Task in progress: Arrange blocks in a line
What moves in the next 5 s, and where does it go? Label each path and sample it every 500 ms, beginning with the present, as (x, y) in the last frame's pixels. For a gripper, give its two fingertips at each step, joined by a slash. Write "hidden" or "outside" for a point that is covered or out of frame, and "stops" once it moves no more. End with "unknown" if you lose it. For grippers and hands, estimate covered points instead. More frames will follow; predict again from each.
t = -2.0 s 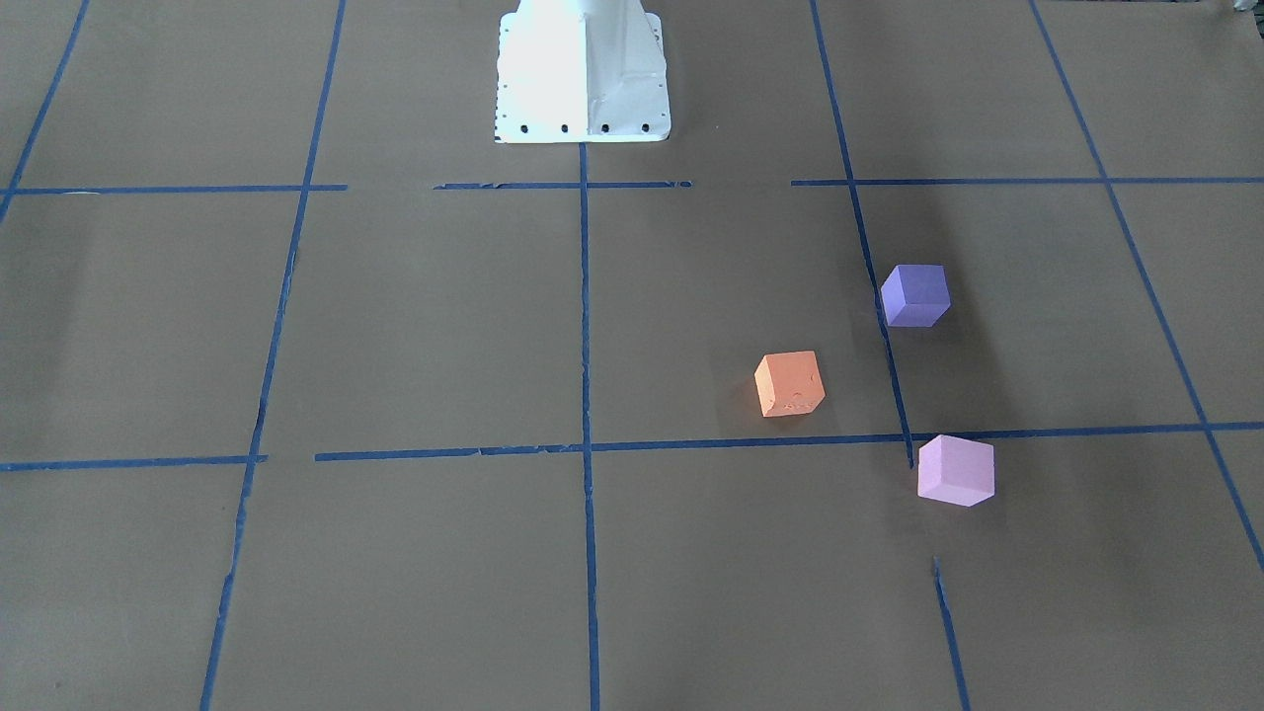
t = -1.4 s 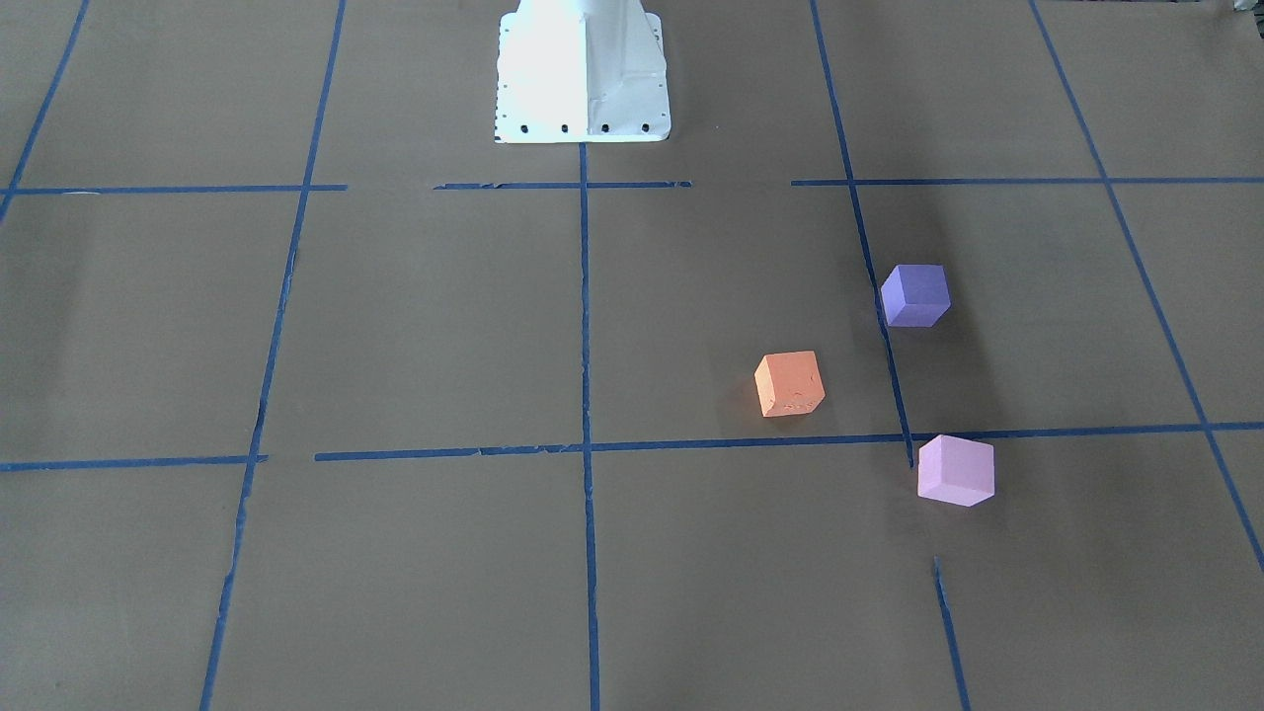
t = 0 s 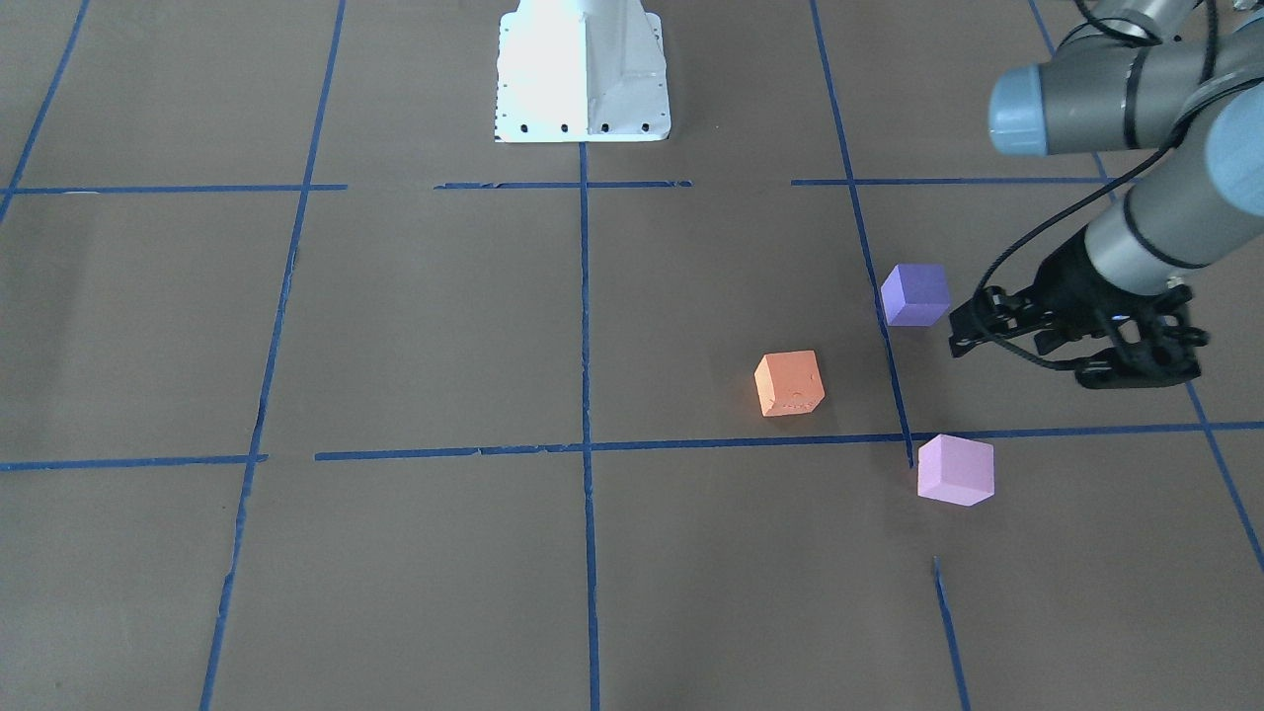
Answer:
orange cube: (790, 383) (790, 383) (790, 383) (790, 383) (790, 383) (791, 384) (816, 373) (861, 351) (906, 328) (936, 332) (954, 356)
robot's left gripper: (1012, 352)/(935, 353) (887, 358)/(816, 365) (845, 359)/(778, 372) (825, 370)/(760, 385) (814, 376)/(751, 390) (815, 386)/(752, 400) (803, 393)/(759, 401) (830, 386)/(788, 391) (902, 342)/(854, 343) (989, 324)/(945, 323) (1008, 374)/(966, 375)

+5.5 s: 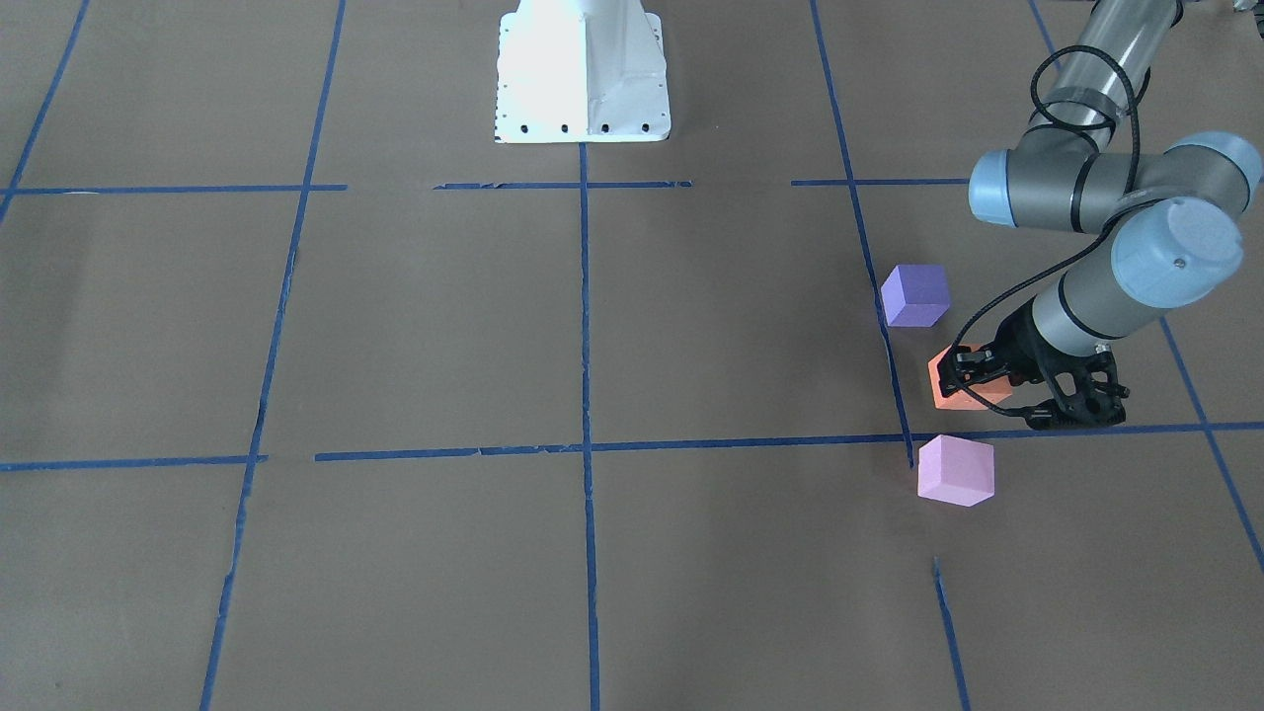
orange cube: (970, 379) (961, 381) (953, 383) (945, 381) stops
robot's left gripper: (985, 390)/(944, 391) (978, 391)/(938, 392) (967, 394)/(928, 395) (956, 391)/(918, 392) (970, 387)/(907, 388) (989, 366)/(921, 367) (1103, 325)/(1023, 322) outside/(1250, 269) outside outside outside

